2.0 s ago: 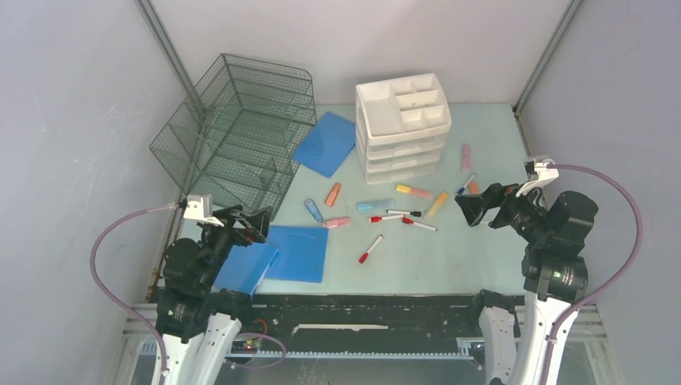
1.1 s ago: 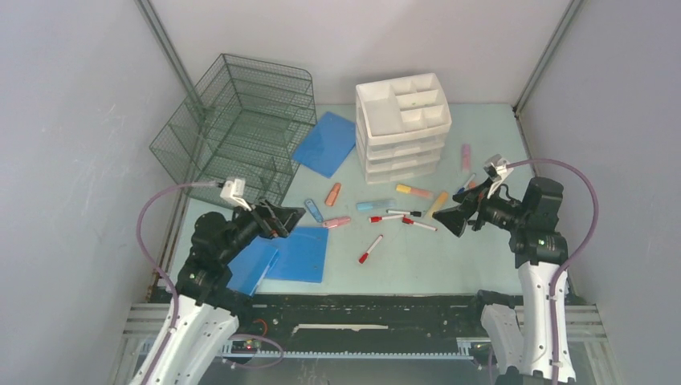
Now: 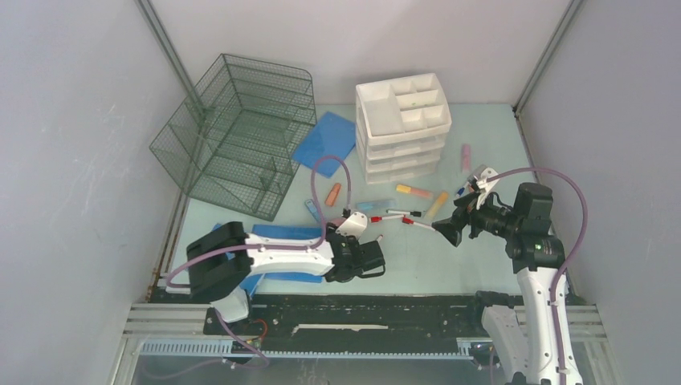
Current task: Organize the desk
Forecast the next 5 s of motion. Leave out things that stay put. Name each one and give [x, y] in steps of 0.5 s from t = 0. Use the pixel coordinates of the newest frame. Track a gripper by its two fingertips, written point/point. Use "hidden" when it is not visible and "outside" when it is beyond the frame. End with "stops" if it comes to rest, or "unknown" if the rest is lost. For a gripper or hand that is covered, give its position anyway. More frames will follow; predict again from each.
robot's left gripper: [320, 243]/[333, 248] [319, 250]/[328, 253] [322, 250]/[323, 250] [329, 247]/[329, 247] [336, 239]/[336, 239] [331, 235]/[331, 235] [319, 235]/[338, 240] [322, 239]/[346, 247] [319, 249]/[333, 254] [318, 254]/[327, 257] [317, 254]/[322, 256]
robot's right gripper: [433, 223]/[452, 202] [432, 224]/[452, 202] [432, 224]/[452, 202] [432, 224]/[450, 203] [420, 237]/[430, 211] [415, 244]/[417, 215] stops

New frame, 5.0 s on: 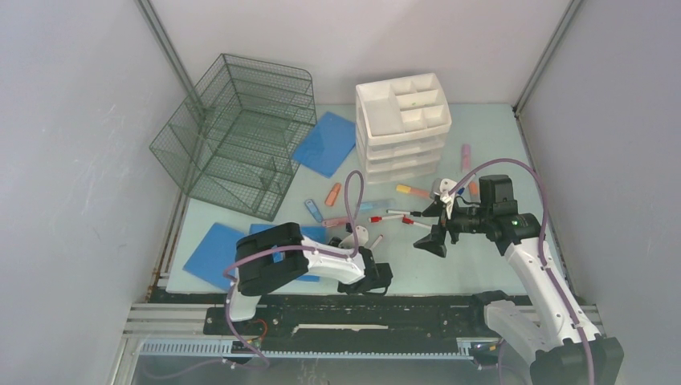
blue folder: [286, 253] [285, 253] [303, 250] [311, 255] stops
robot's left gripper: [317, 254]/[321, 256] [320, 255]/[320, 255] [330, 246]/[330, 246] [340, 244]/[340, 244] [332, 261]/[336, 262] [329, 287]/[344, 284] [328, 295]/[343, 287] [326, 294]/[340, 283] [332, 289]/[343, 276] stops
robot's right gripper: [414, 244]/[421, 215] [413, 244]/[419, 216] [401, 238]/[405, 219] [373, 218]/[382, 212] [369, 233]/[374, 223] [370, 238]/[374, 225] [344, 240]/[350, 223] [343, 246]/[352, 229] [341, 250]/[349, 236] [343, 244]/[347, 238] [343, 241]/[343, 241]

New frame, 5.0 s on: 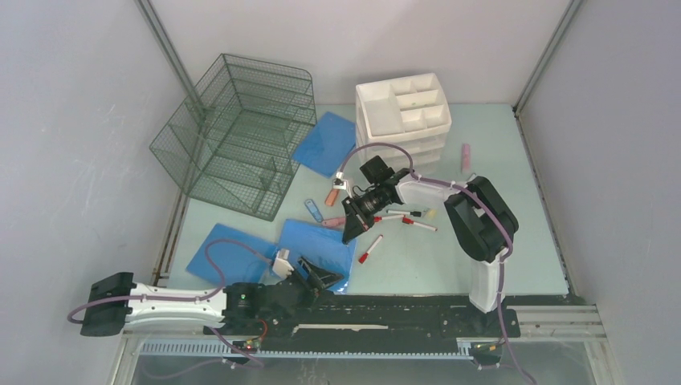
blue folder: [316, 254] [332, 239] [353, 224] [358, 215] [353, 211] [350, 211] [350, 213] [347, 214] [317, 207] [321, 203] [334, 199]
robot's left gripper: [333, 289]/[341, 274] [331, 277]/[343, 270] [331, 243]/[352, 255] [368, 213]/[400, 234] [383, 226]/[408, 247] [374, 232]/[392, 250] [364, 228]/[372, 235] [356, 226]/[360, 230] [325, 212]/[327, 213] [311, 221]/[313, 221] [334, 213]/[336, 214]
robot's right gripper: [343, 242]/[343, 242] [361, 229]/[361, 229] [387, 223]/[387, 223] [398, 219]/[398, 219] [393, 216]/[393, 216] [389, 212]/[389, 212] [386, 214]/[386, 214] [382, 217]/[382, 217] [393, 223]/[385, 218] [393, 213]/[393, 201] [368, 192]/[380, 193]

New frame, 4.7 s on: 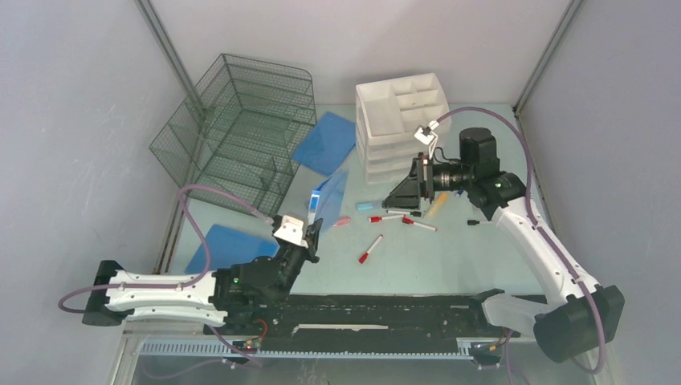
blue folder: [328, 202] [341, 197] [350, 196] [345, 196] [337, 195] [327, 193] [288, 181] [259, 166] [235, 155] [229, 158] [229, 165]
robot's left gripper: [319, 217]/[321, 218] [339, 213]/[340, 214] [350, 215]/[352, 216] [353, 221]/[354, 222] [345, 221]/[368, 246] [305, 172]/[335, 196] [237, 140]/[275, 155] [201, 136]/[243, 144] [195, 139]/[237, 144] [197, 137]/[240, 141] [210, 134]/[251, 139]
robot's right gripper: [382, 204]/[389, 195] [363, 182]/[376, 189] [350, 189]/[363, 197] [355, 196]/[355, 196] [357, 198]/[357, 198] [345, 195]/[345, 195] [300, 180]/[300, 180] [265, 163]/[265, 163] [247, 156]/[247, 156] [243, 161]/[243, 161] [243, 165]/[245, 162]

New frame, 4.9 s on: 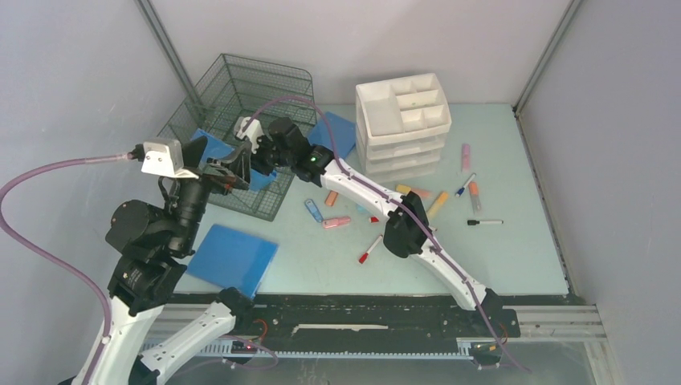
blue folder: [230, 164] [221, 173] stops
robot's right gripper: [244, 164]/[244, 163] [241, 169]/[246, 159] [240, 183]/[247, 164] [245, 191]/[249, 165] [244, 183]/[249, 163] [247, 193]/[250, 178] [251, 178]/[251, 178] [251, 177]/[251, 177] [252, 177]/[252, 177] [251, 175]/[252, 174] [249, 179]/[252, 170]

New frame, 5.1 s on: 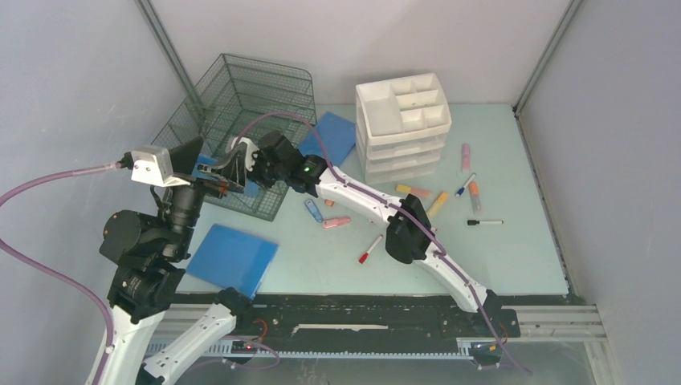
robot's left gripper: [205, 134]/[246, 139] [205, 134]/[246, 139] [217, 157]/[250, 157] [243, 175]/[266, 162] [235, 197]/[245, 178] [235, 192]/[245, 173] [239, 187]/[242, 181] [237, 175]/[238, 173] [239, 180]/[240, 177] [232, 189]/[242, 165] [236, 198]/[254, 179]
robot's right gripper: [249, 179]/[252, 170] [247, 193]/[253, 173] [306, 204]/[308, 177] [399, 236]/[404, 206] [412, 234]/[421, 208] stops

